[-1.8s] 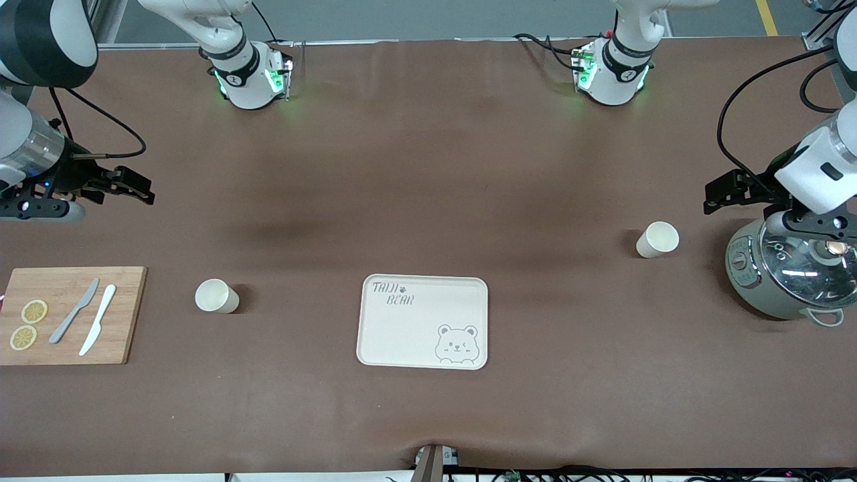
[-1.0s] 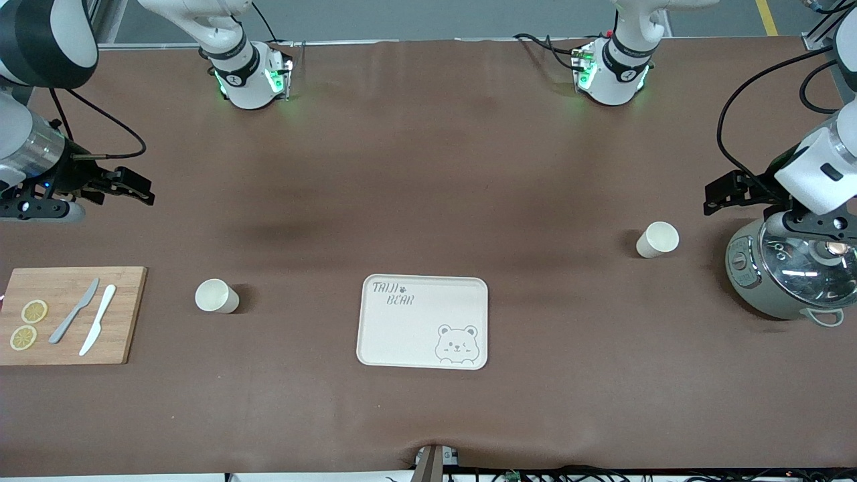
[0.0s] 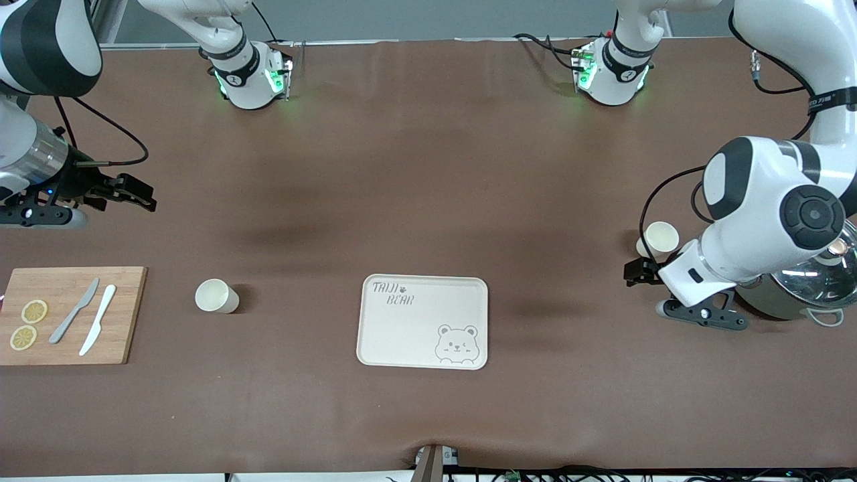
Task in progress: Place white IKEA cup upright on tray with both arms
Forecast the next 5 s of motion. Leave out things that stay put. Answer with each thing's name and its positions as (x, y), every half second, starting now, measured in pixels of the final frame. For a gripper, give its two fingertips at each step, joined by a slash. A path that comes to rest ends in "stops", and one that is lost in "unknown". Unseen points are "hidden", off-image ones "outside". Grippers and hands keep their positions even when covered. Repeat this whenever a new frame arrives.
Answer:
robot's left gripper: (630, 282)/(676, 292) (617, 278)/(660, 286) (649, 258)/(690, 265) (680, 241)/(720, 248) (675, 238)/(713, 244) (673, 237)/(710, 243) (664, 237)/(701, 244) (658, 235)/(694, 243) (656, 235)/(692, 243) (657, 241)/(682, 246) (672, 245)/(674, 245)
robot's right gripper: (108, 207)/(153, 207) (110, 210)/(155, 210) (110, 210)/(155, 210) (110, 210)/(155, 210) (110, 210)/(156, 210) (111, 210)/(157, 210) (111, 210)/(157, 210) (122, 222)/(166, 222) (144, 247)/(185, 248) (161, 265)/(198, 267) (157, 277)/(194, 280)

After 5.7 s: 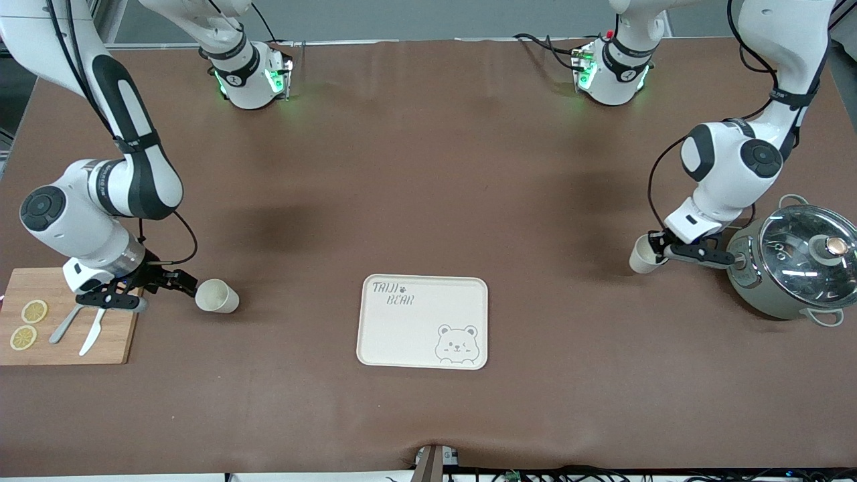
white cup: (649, 253) (601, 272) (565, 281) (538, 286) (513, 290) (489, 295) (471, 296) (459, 296) stops
white cup: (217, 296) (217, 296) (217, 296) (217, 296) (216, 296) (216, 296) (214, 295) (213, 295) (222, 289) (241, 279) (272, 274)
robot's left gripper: (657, 262)/(659, 262) (612, 280)/(614, 281) (569, 287)/(571, 288) (541, 293)/(544, 293) (516, 293)/(518, 294) (499, 300)/(501, 300) (480, 299)/(482, 299) (469, 303)/(471, 303) (460, 303)/(462, 303) stops
robot's right gripper: (157, 290)/(193, 293) (159, 298)/(195, 301) (167, 302)/(202, 305) (177, 296)/(211, 299) (181, 295)/(213, 298) (199, 295)/(208, 295) (201, 295)/(202, 295) (201, 295)/(202, 295) (191, 283)/(192, 283) (209, 273)/(211, 273) (258, 270)/(260, 270)

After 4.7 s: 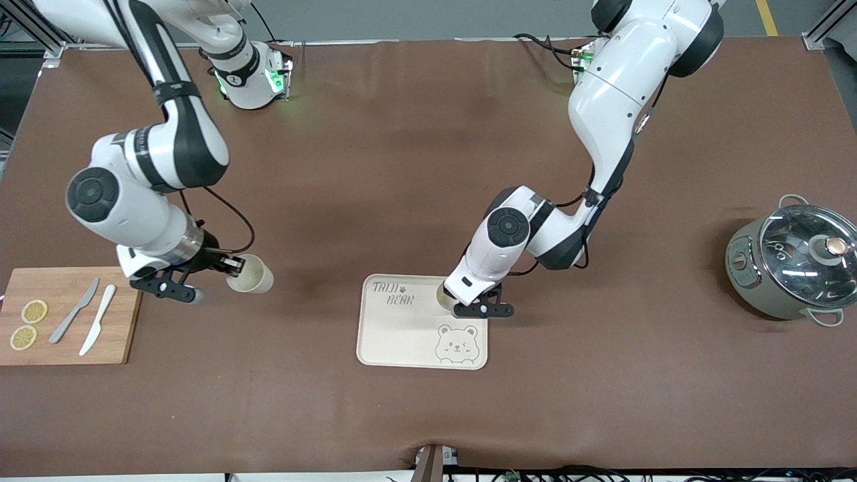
white cup: (250, 274) (287, 274) (298, 279) (334, 287) (353, 296) (364, 302) (375, 307) (381, 310) stops
robot's left gripper: (462, 301)/(464, 301) (464, 300)/(466, 300) (468, 299)/(470, 299) (468, 299)/(477, 299) (463, 300)/(480, 300) (460, 302)/(482, 303) (459, 300)/(488, 301) (467, 294)/(499, 294) (477, 298)/(518, 297) (519, 314)/(561, 310) (594, 327)/(639, 328)
robot's right gripper: (235, 272)/(236, 272) (273, 269)/(274, 270) (282, 272)/(283, 272) (328, 280)/(329, 280) (345, 289)/(346, 290) (356, 294)/(357, 295) (366, 299)/(366, 300) (373, 299)/(374, 300) (371, 301)/(372, 302) (370, 298)/(377, 303) (359, 290)/(384, 312)

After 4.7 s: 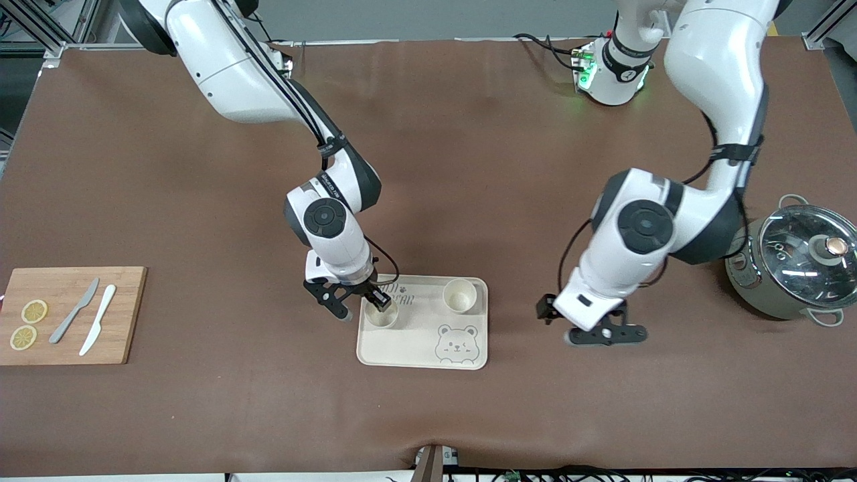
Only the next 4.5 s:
robot's left gripper: (549, 321)/(593, 319) (636, 332)/(681, 335) (675, 333)/(721, 338) (694, 303)/(744, 307) (704, 268)/(758, 273) (693, 230)/(750, 234) (696, 187)/(756, 192) (690, 180)/(748, 184) stops
robot's right gripper: (365, 294)/(381, 307) (350, 284)/(377, 307) (257, 260)/(296, 278) (134, 236)/(180, 245) (121, 235)/(165, 241) (105, 218)/(151, 224) (92, 196)/(140, 201) (85, 191)/(133, 197) (79, 191)/(127, 197) (75, 193)/(124, 199)

